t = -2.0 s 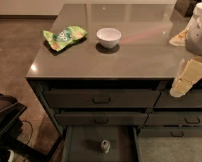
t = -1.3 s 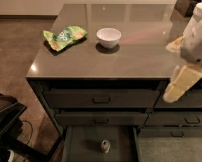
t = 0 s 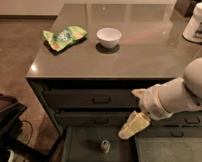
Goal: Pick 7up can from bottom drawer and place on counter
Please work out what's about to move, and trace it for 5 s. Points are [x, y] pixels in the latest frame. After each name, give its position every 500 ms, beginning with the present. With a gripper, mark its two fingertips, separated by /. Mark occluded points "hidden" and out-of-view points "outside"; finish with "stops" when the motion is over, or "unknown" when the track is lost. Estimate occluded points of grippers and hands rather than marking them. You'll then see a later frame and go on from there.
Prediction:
robot gripper with tan fingers: [122, 136]/[133, 92] [116, 142]/[128, 101] [110, 148]/[123, 111] [113, 147]/[126, 112] [115, 145]/[128, 113] [114, 146]/[128, 116] [110, 151]/[123, 124] [107, 153]/[120, 128] [105, 155]/[120, 130] [104, 155]/[118, 131] [103, 155]/[117, 133]

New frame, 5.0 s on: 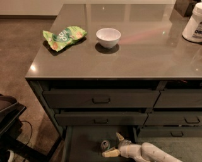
silver-green 7up can: [105, 146] [105, 146] [105, 146] [105, 146] [105, 146] [105, 146] [105, 144] [105, 144] [105, 144] [109, 147] [112, 150]
robot gripper with tan fingers: [103, 155]/[117, 133] [103, 154]/[117, 133] [102, 152]/[115, 132] [100, 151]/[113, 131] [99, 151]/[112, 133] [98, 151]/[110, 136] [99, 147]/[105, 139] [100, 145]/[104, 139] [101, 144]/[104, 140] [104, 148]/[107, 142] [108, 152]/[111, 145]

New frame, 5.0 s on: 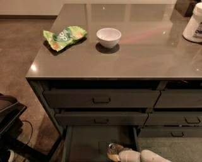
silver-green 7up can: [112, 150] [119, 151] [124, 148] [134, 142] [134, 142] [131, 138] [128, 133] [129, 129] [131, 126] [143, 115] [148, 111]
robot gripper with tan fingers: [108, 152]/[111, 145] [115, 152]/[118, 146] [119, 150]/[123, 144] [129, 144]/[133, 137] [128, 144]/[133, 137] [126, 140]/[130, 132] [122, 137]/[128, 126] [122, 133]/[128, 121] [124, 131]/[130, 117] [135, 121]/[141, 104] [140, 117]/[146, 99]

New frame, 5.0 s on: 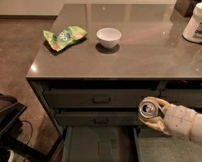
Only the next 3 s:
silver-green 7up can: [148, 111] [143, 91] [132, 71] [122, 55] [115, 44] stops
robot gripper with tan fingers: [140, 117]/[146, 99] [135, 99]/[140, 80] [126, 79]/[129, 60] [117, 64]/[120, 45] [111, 53]/[114, 34] [111, 53]/[114, 34] [111, 55]/[114, 35]

